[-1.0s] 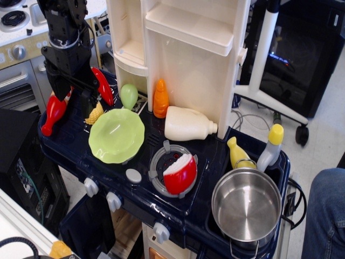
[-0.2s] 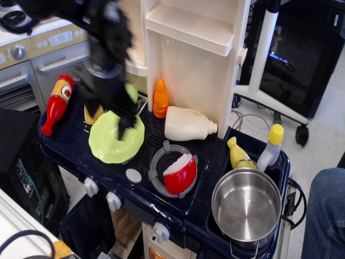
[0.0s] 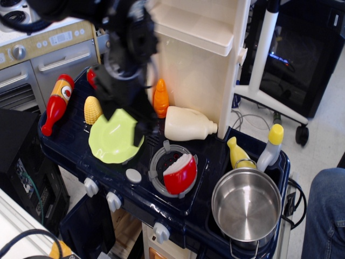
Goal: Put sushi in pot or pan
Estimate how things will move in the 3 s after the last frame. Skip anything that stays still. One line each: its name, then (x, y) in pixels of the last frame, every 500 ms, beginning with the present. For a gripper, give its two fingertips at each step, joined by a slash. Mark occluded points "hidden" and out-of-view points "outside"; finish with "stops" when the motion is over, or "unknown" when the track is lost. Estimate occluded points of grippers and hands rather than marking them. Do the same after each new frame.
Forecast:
red and white toy sushi: (180, 174) (180, 174) (180, 174) (182, 174) (195, 169) (227, 173) (244, 203)
black robot gripper: (108, 120)/(137, 146) (133, 137)/(160, 164) (157, 154)/(183, 182) (167, 169)/(193, 193) (179, 170)/(207, 193) (209, 172)/(242, 192) (227, 195)/(267, 212)

